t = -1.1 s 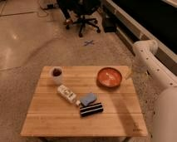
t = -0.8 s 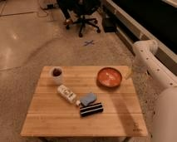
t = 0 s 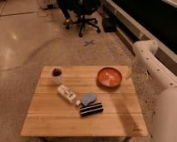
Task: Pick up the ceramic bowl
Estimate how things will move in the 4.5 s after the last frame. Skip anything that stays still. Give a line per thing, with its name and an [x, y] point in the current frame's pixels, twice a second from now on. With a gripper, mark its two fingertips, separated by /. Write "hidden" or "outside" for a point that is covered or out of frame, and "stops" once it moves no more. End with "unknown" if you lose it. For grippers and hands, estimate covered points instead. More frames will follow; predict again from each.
orange ceramic bowl: [110, 77] [110, 77] [110, 77] [110, 77] [110, 77] [110, 77] [110, 77] [108, 81] stops
robot's right gripper: [143, 79]/[125, 80] [143, 79]/[125, 80] [142, 79]/[125, 80] [133, 80]/[117, 80] [127, 80]/[112, 79] [125, 81]/[110, 80] [120, 83]/[113, 83] [116, 84]/[115, 84] [118, 83]/[117, 83] [119, 81]/[118, 81]

